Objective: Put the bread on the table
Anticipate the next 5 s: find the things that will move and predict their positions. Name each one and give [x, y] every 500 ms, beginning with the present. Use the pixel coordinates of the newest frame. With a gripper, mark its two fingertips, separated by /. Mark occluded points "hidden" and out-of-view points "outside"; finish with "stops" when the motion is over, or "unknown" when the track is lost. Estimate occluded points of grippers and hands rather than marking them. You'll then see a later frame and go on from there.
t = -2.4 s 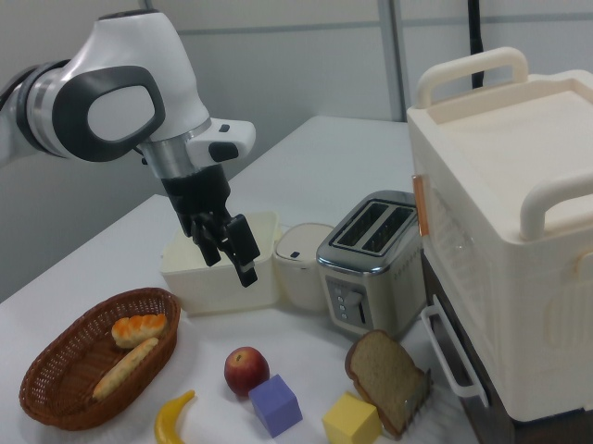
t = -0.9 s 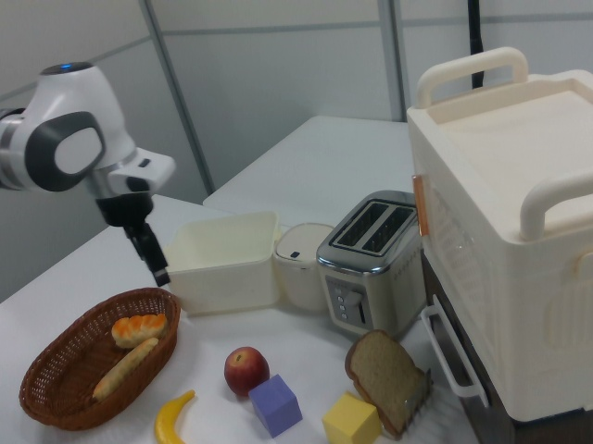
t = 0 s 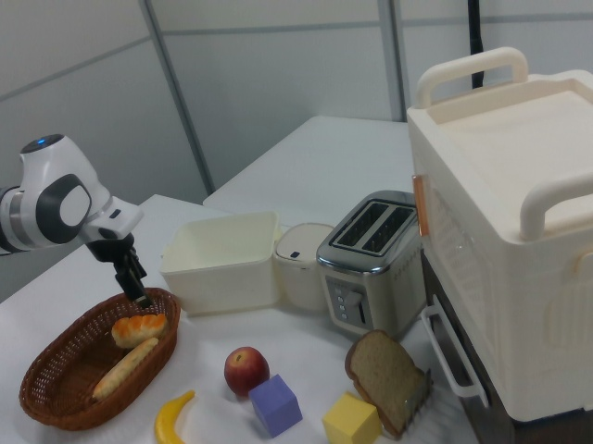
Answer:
short bread roll with orange crust: [139, 330] [139, 330] [139, 330] [139, 330] [139, 330] [139, 330] [139, 330] [133, 320] [132, 308] [175, 287] [213, 274]
gripper: [149, 305]/[144, 278] [131, 322]/[141, 291] [96, 339]/[106, 309] [110, 341]/[117, 311] [122, 340]/[126, 310] [130, 339]/[132, 309] [133, 345]/[136, 317] [143, 338]/[143, 329] [126, 311]/[126, 306] [139, 291]/[139, 286] [219, 279]/[220, 274]

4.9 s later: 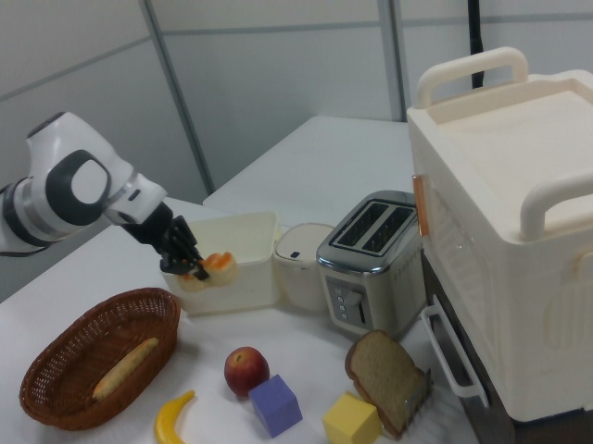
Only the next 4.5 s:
short bread roll with orange crust: [207, 272] [231, 279] [246, 291] [248, 311] [250, 330] stops
gripper: [205, 276]/[205, 271] [245, 284]/[246, 280] [241, 294]/[245, 269] [241, 293]/[245, 259] [220, 300]/[213, 276] [217, 300]/[208, 277] [217, 300]/[208, 277] [218, 308]/[204, 288] [284, 304]/[250, 275] [265, 291]/[231, 267]

